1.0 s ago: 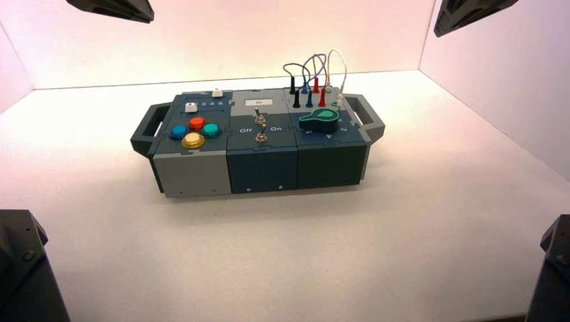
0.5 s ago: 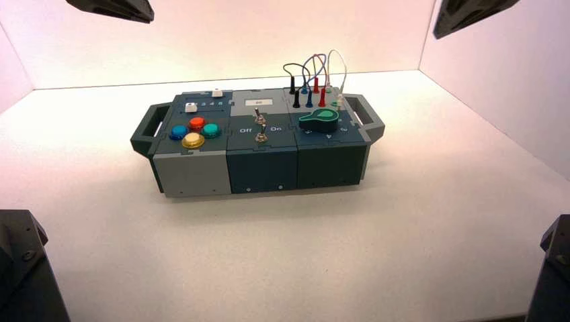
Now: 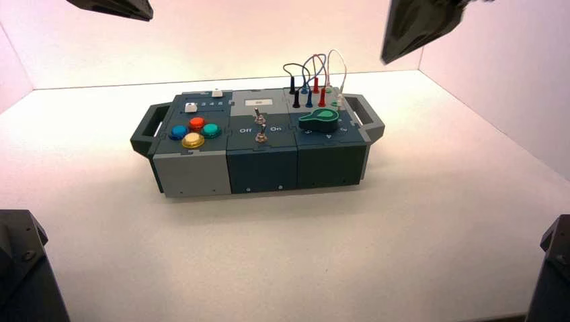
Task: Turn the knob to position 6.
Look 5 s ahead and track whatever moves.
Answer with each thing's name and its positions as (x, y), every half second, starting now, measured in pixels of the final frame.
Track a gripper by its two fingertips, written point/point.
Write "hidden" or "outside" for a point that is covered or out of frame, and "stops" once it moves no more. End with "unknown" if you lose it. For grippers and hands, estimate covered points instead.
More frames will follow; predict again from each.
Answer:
robot's left gripper: (137, 12)/(140, 11) (114, 20)/(115, 20) (98, 9)/(98, 9) (98, 11)/(98, 11) (97, 11)/(98, 11) (97, 11)/(98, 11) (97, 10)/(97, 10) (97, 14)/(98, 14) (96, 11)/(96, 11) stops
robot's right gripper: (393, 49)/(393, 49) (334, 84)/(334, 84) (321, 112)/(321, 112) (308, 118)/(308, 118) (300, 121)/(300, 121) (295, 110)/(295, 110) (294, 102)/(294, 102) (292, 113)/(292, 113) (294, 106)/(294, 106) (296, 113)/(296, 113) (293, 107)/(293, 107)

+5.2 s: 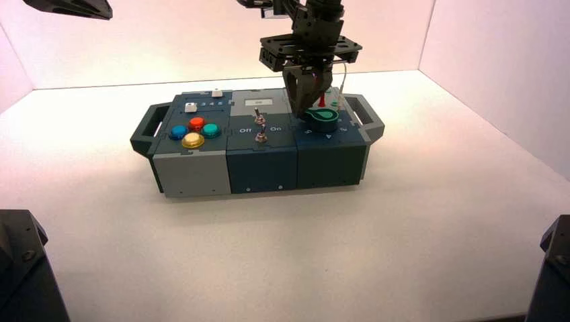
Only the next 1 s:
robot's right gripper: (294, 107)/(294, 107) (295, 107)/(295, 107) (269, 80)/(269, 80)

